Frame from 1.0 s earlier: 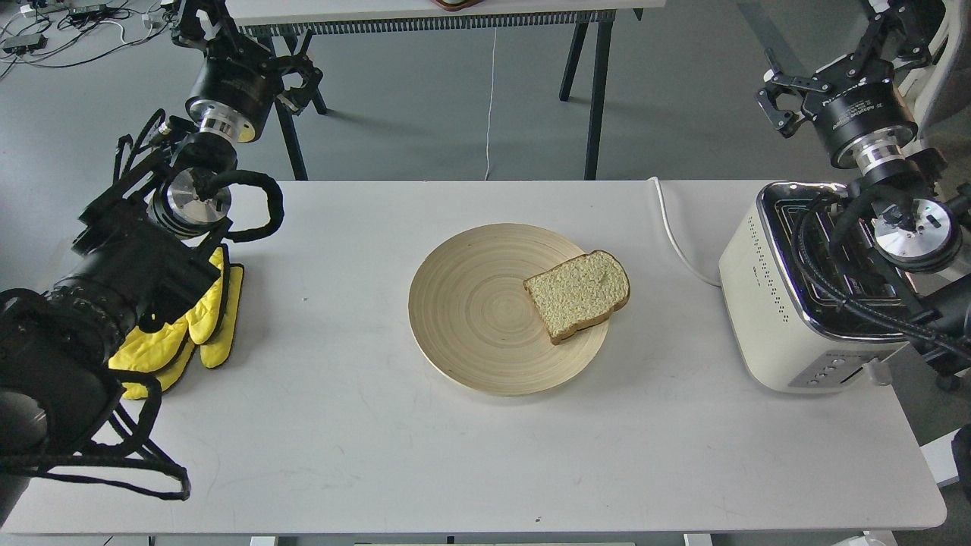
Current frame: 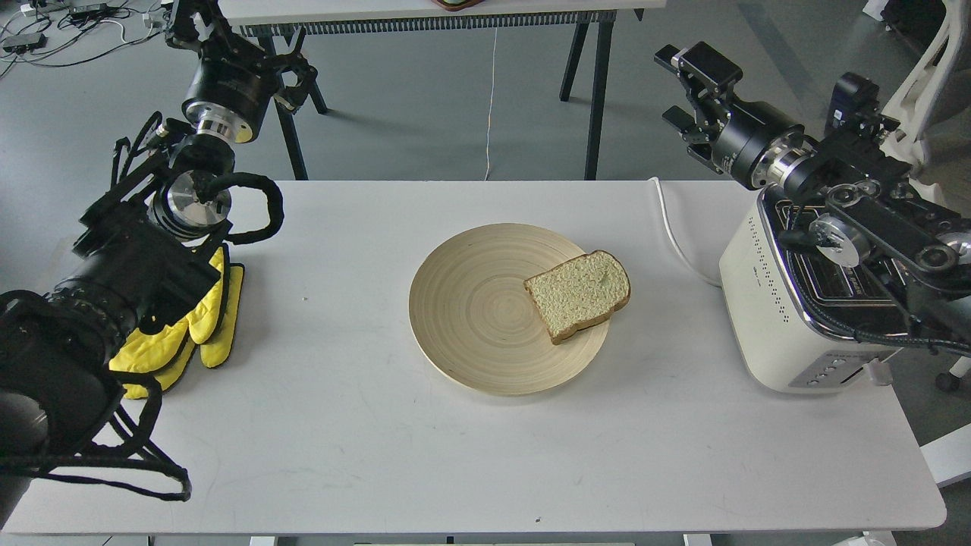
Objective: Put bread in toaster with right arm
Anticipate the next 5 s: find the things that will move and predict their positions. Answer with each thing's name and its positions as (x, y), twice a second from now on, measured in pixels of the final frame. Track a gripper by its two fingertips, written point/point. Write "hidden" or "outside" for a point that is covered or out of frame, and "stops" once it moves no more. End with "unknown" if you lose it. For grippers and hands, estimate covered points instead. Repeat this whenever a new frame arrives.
slice of bread: (577, 294) (577, 294) (577, 294) (576, 294) (574, 286) (589, 240) (730, 116) (830, 177) (845, 215) (850, 238) (851, 238)
robot's right gripper: (663, 62)/(670, 115) (598, 214)/(637, 230) (595, 254)/(627, 260) (602, 268)/(624, 271) (608, 263)/(610, 263) (608, 212)/(608, 212) (789, 56)/(789, 56) (890, 141)/(890, 141) (876, 184)/(876, 184) (871, 205)/(872, 205) (849, 208)/(920, 208)

